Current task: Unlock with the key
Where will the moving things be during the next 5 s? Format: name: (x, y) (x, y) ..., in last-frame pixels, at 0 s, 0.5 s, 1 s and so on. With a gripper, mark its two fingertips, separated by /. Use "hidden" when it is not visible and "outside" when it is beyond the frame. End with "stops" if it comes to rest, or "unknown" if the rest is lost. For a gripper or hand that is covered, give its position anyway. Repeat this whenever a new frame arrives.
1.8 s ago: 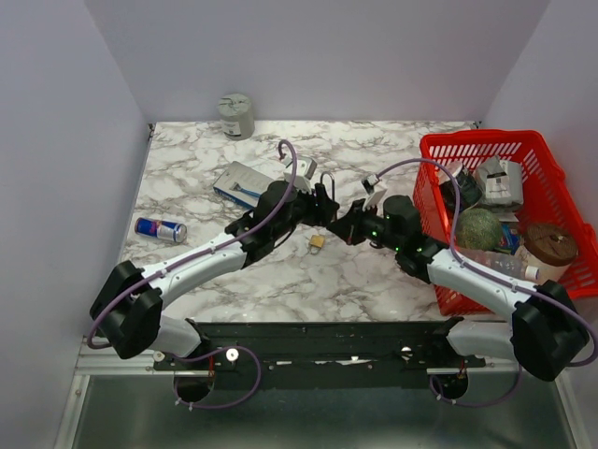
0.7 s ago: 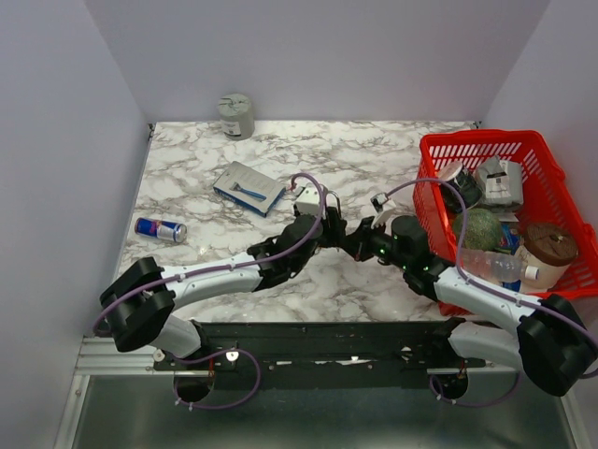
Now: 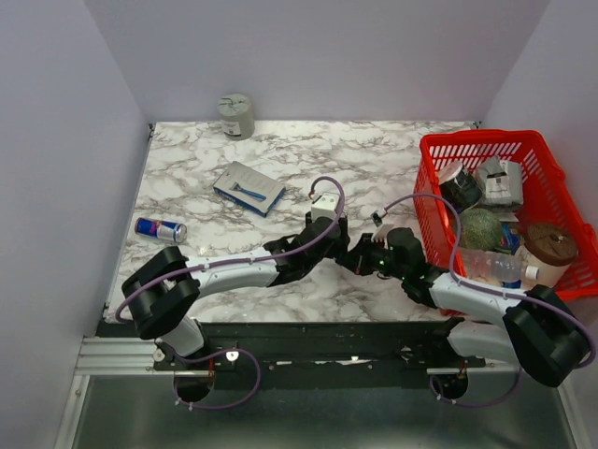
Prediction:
large brass padlock with long shackle: hidden hidden hidden hidden hidden hidden (345, 249) (341, 251) (335, 252) stops
robot's left gripper: (331, 236)/(349, 240) (338, 254)/(355, 258) (339, 252)/(355, 256) (334, 255)/(354, 260) (333, 254)/(354, 260) (340, 253)/(357, 257) (339, 260)/(355, 262) (335, 254)/(350, 254) (331, 258)/(346, 257) (328, 262)/(343, 260) (339, 262)/(339, 262)
robot's right gripper: (338, 258)/(338, 258) (341, 274)/(341, 274) (341, 271)/(341, 271) (342, 273)/(342, 273) (343, 272)/(343, 272) (344, 269)/(344, 269) (346, 272)/(346, 272) (352, 263)/(352, 263) (345, 268)/(345, 268) (339, 273)/(344, 272) (331, 278)/(341, 274)

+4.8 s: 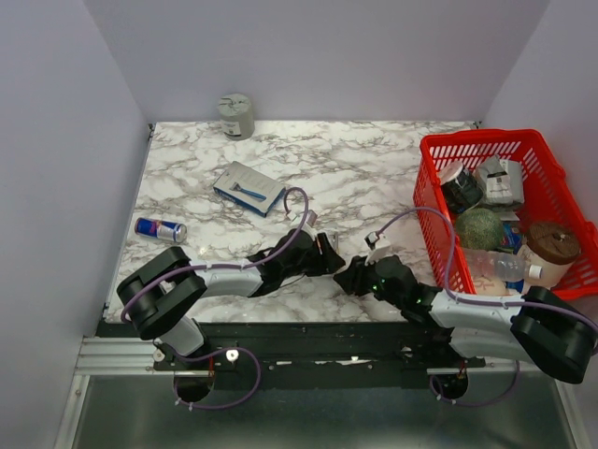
large brass padlock with long shackle: (333, 255) (339, 253) (344, 251) (347, 251) (347, 251) (344, 251) (329, 255) (322, 249) (323, 248) (317, 237) (305, 220)
silver keys on a ring: hidden hidden (354, 269) (355, 269) (355, 270) (356, 271) hidden hidden hidden hidden (311, 249)
robot's left gripper: (332, 262)/(344, 261) (338, 262)/(338, 262) (294, 234)/(319, 236) (266, 218)/(292, 220) (265, 220)/(291, 225) (267, 226)/(292, 230) (293, 236)/(312, 234) (309, 249)/(327, 246) (325, 253)/(332, 252) (327, 247)/(329, 246) (308, 223)/(309, 223)
robot's right gripper: (334, 276)/(343, 273) (334, 273)/(351, 270) (348, 247)/(373, 243) (339, 257)/(364, 249) (340, 264)/(362, 256) (343, 262)/(358, 257) (330, 268)/(345, 262) (321, 264)/(336, 258) (322, 263)/(337, 257) (321, 260)/(339, 253) (322, 253)/(336, 243)

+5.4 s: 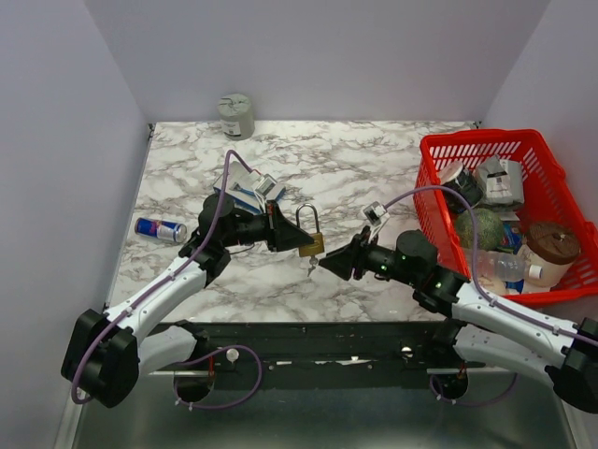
large brass padlock with long shackle: (309, 233) (309, 233) (309, 233) (310, 236) (313, 241) (317, 243) (319, 241) (321, 243) (330, 249) (339, 257) (334, 247)
silver keys on a ring: (312, 266) (313, 262) (312, 266) (311, 265) (314, 271) (319, 274) (321, 272) (324, 274) (330, 280) (336, 287) (336, 278)
robot's left gripper: (313, 236)/(313, 237) (313, 237)/(314, 238) (313, 237)/(314, 238) (313, 240)/(314, 241) (317, 246)/(317, 248) (321, 250)/(322, 251) (324, 247)/(324, 248) (326, 249)/(326, 252) (336, 256)/(335, 259) (345, 266)/(344, 270) (352, 270)/(350, 274)
robot's right gripper: (319, 261)/(326, 256) (313, 265)/(317, 260) (312, 264)/(312, 264) (312, 265)/(312, 265) (315, 268)/(315, 268) (320, 270)/(320, 270) (323, 266)/(323, 266) (326, 268)/(326, 268) (333, 274)/(333, 274) (340, 283)/(340, 283) (344, 287)/(344, 287)

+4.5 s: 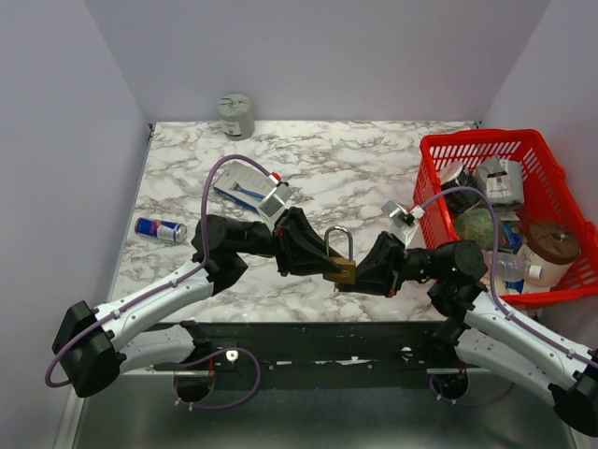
large brass padlock with long shackle: (339, 257) (334, 248) (329, 239) (327, 251) (325, 259) (326, 260) (331, 259) (337, 252) (343, 243) (355, 233) (339, 214)
silver keys on a ring: (336, 287) (336, 278) (336, 269) (329, 282) (324, 289) (324, 294) (326, 289) (335, 280) (340, 273) (353, 265) (342, 242)
robot's left gripper: (345, 266)/(343, 269) (352, 271)/(350, 275) (334, 247)/(334, 249) (330, 262)/(330, 264) (328, 267)/(329, 270) (329, 267)/(329, 269) (329, 258)/(331, 270) (330, 257)/(339, 274) (324, 249)/(339, 265) (292, 219)/(309, 235) (290, 225)/(306, 240)
robot's right gripper: (339, 282)/(339, 282) (344, 287)/(344, 287) (343, 259)/(344, 252) (343, 244)/(350, 227) (325, 237)/(335, 222) (324, 237)/(324, 237) (331, 235)/(331, 235) (335, 227)/(335, 227) (340, 216)/(340, 216) (355, 211)/(355, 211) (337, 194)/(337, 194)

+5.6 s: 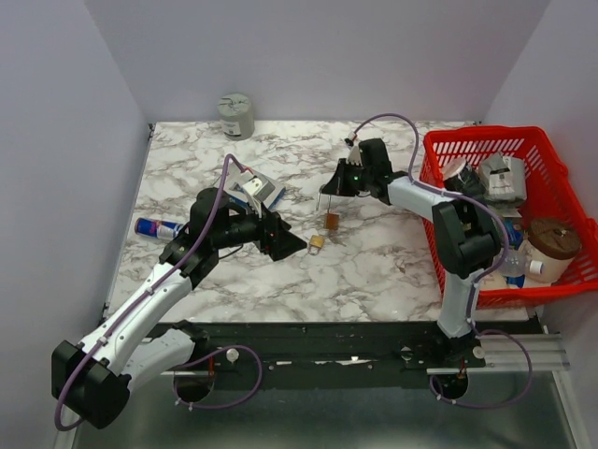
large brass padlock with long shackle: (329, 210) (328, 213) (328, 213) (328, 213) (329, 213) (335, 207) (357, 186) (362, 179) stops
silver keys on a ring: (330, 236) (328, 237) (329, 238) (329, 238) (329, 238) (336, 231) (357, 209) (364, 199) stops
robot's left gripper: (292, 226)/(306, 242) (292, 227)/(306, 243) (283, 220)/(301, 237) (279, 219)/(299, 235) (279, 218)/(298, 234) (279, 218)/(298, 234) (278, 220)/(298, 235) (278, 221)/(298, 235) (273, 218)/(296, 230) stops
robot's right gripper: (325, 192)/(325, 192) (318, 193)/(326, 194) (320, 195)/(339, 195) (323, 218)/(346, 219) (321, 221)/(343, 222) (327, 220)/(344, 220) (358, 192)/(374, 193) (354, 187)/(376, 186) (346, 174)/(372, 172) (365, 242)/(384, 241) (393, 265)/(406, 266)

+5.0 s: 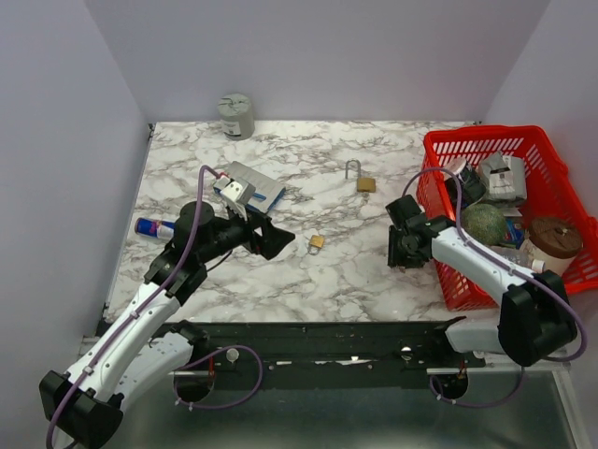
small silver key: (401, 267) (401, 267) hidden hidden (332, 245) (306, 250) (306, 251) (308, 250) (308, 250) (310, 257) (318, 276)
robot's left gripper: (272, 218)/(294, 233) (270, 219)/(291, 236) (271, 220)/(291, 238) (271, 221)/(291, 239) (286, 229)/(301, 249) (295, 239)/(303, 248) (301, 246)/(304, 249) (304, 248)/(307, 253) (304, 248)/(307, 252) (306, 252)/(306, 252) (317, 281)/(317, 281)
robot's right gripper: (393, 265)/(406, 266) (401, 270)/(408, 270) (402, 272)/(406, 272) (400, 267)/(400, 267) (340, 249)/(340, 249) (310, 255)/(310, 255) (309, 254)/(309, 254) (312, 252)/(312, 252) (313, 253)/(313, 253) (312, 263)/(334, 248) (322, 266)/(332, 254)

